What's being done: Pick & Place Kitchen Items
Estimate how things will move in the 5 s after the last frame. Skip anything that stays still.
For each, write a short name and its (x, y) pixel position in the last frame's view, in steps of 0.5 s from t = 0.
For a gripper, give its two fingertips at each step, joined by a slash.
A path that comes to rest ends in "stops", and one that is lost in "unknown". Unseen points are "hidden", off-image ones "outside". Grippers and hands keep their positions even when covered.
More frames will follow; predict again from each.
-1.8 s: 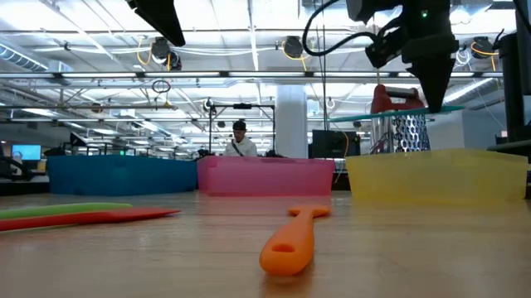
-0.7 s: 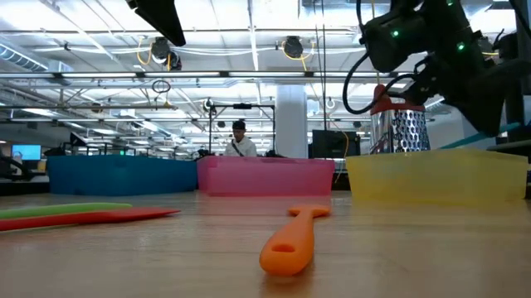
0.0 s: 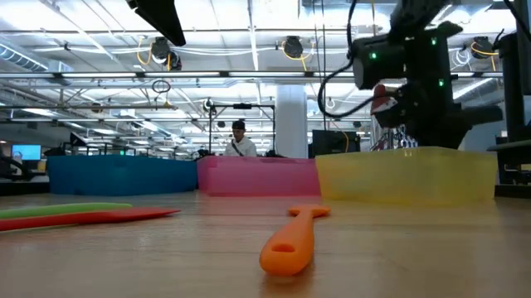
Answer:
green plastic knife: (56, 210) (56, 210) (56, 210) (56, 210) (56, 210) (56, 210) (56, 210) (57, 210) (59, 210) (63, 203) (102, 147)
robot's left gripper: (182, 46)/(185, 46) (182, 46)/(185, 46) (182, 46)/(185, 45) (176, 39)/(180, 36) (154, 22)/(157, 14) (112, 62)/(111, 52) (103, 132)/(98, 118) (95, 204)/(85, 204) (79, 225)/(70, 230) (90, 217)/(88, 219) (168, 139)/(169, 139)
robot's right gripper: (445, 173)/(440, 171) (452, 195)/(445, 192) (452, 191)/(440, 185) (430, 162)/(425, 159) (373, 115)/(373, 116) (328, 46)/(325, 55) (345, 38)/(339, 47) (346, 36)/(339, 45) (346, 32)/(339, 41) (346, 33)/(339, 40) (336, 62)/(330, 69)

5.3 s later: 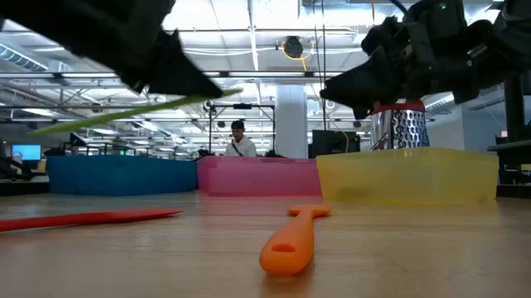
green plastic knife: (135, 112) (214, 58) (227, 43) (227, 37) (231, 40) (230, 40) (229, 47) (256, 50) (314, 65) (360, 95) (378, 118)
robot's left gripper: (214, 96)/(216, 95) (262, 26)/(265, 23) outside outside outside outside (279, 3)/outside (275, 14)/outside (272, 28)/(280, 15) (272, 31)/(280, 19) (272, 41)/(280, 31)
robot's right gripper: (325, 85)/(320, 93) (298, 82)/(294, 91) (251, 54)/(249, 64) (241, 21)/(238, 32) (237, 14)/(235, 25) (235, 27)/(235, 29) (235, 37)/(234, 39) (247, 49)/(248, 51) (306, 65)/(306, 67) (357, 88)/(358, 90) (375, 130)/(376, 132)

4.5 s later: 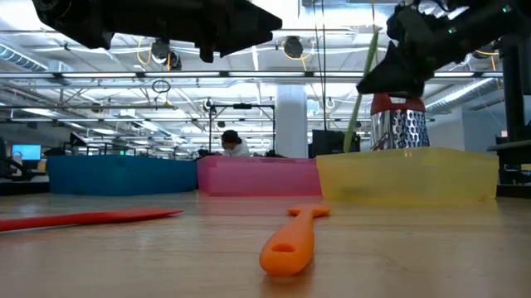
green plastic knife: (360, 95) (378, 118) (380, 129) (373, 116) (386, 119) (402, 159) hidden hidden hidden hidden hidden
robot's left gripper: (272, 31)/(280, 19) (272, 41)/(280, 31) (272, 41)/(280, 31) (272, 42)/(280, 32) (272, 46)/(280, 37) (272, 47)/(279, 39) (272, 50)/(279, 41) (271, 53)/(279, 44) (268, 73)/(275, 64) (255, 109)/(263, 99) (242, 103)/(247, 87)
robot's right gripper: (357, 88)/(358, 90) (375, 130)/(376, 132) (382, 145)/(384, 148) (369, 127)/(370, 128) (386, 117)/(385, 116) (405, 164)/(401, 162) (401, 186)/(395, 183) (394, 188)/(384, 183) (397, 189)/(387, 183) (389, 157)/(380, 152) (343, 85)/(339, 85)

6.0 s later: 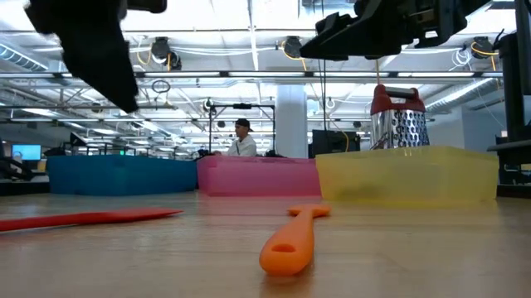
robot's left gripper: (141, 114)/(139, 98) outside outside outside outside outside outside outside outside outside outside
robot's right gripper: (318, 47)/(301, 52) (317, 47)/(300, 52) (315, 44)/(299, 49) (315, 44)/(300, 49) (315, 44)/(300, 49) (308, 31)/(294, 39) (272, 46)/(265, 59) (260, 70)/(254, 82) (266, 62)/(256, 76) stops

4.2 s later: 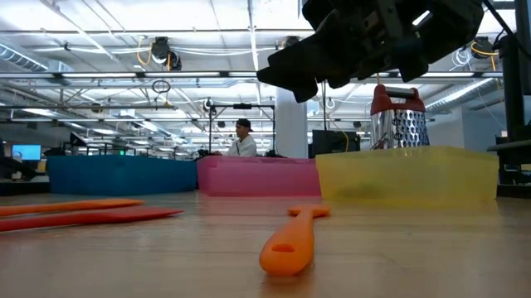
orange spatula: (51, 207) (53, 207) (54, 207) (57, 207) (61, 207) (60, 207) (57, 208) (62, 208) (77, 207) (96, 204) (116, 199)
robot's left gripper: outside outside outside outside (38, 221)/(38, 221) outside/(0, 230) outside outside outside (1, 227)/outside (57, 207)/(56, 209)
robot's right gripper: (266, 62)/(256, 76) (266, 62)/(256, 76) (265, 61)/(256, 76) (261, 76)/(251, 84) (185, 154)/(181, 149) (173, 168)/(171, 162) (175, 171)/(172, 165) (166, 153)/(165, 148) (176, 164)/(168, 158) (181, 174)/(182, 179) (198, 193)/(197, 199)

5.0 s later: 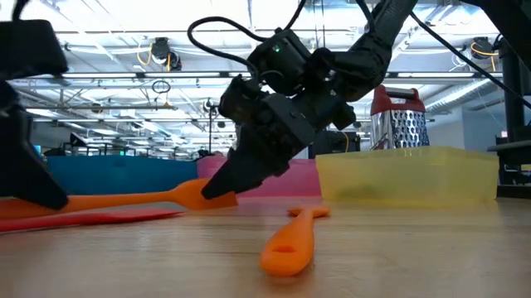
orange spatula: (116, 199) (124, 198) (136, 196) (168, 185) (224, 146) (294, 102) (354, 84) (394, 96) hidden hidden hidden
robot's left gripper: (57, 207)/(56, 209) (78, 205)/(77, 208) (80, 207)/(79, 214) (129, 163)/(132, 167) (158, 118)/(162, 117) stops
robot's right gripper: (198, 193)/(197, 199) (202, 197)/(201, 198) (203, 199)/(203, 199) (221, 181)/(221, 182) (273, 141)/(272, 142) (330, 90)/(329, 91) (394, 67)/(392, 68) (427, 69)/(425, 70) (441, 114)/(439, 114) (409, 145)/(406, 145) (408, 165)/(403, 162)

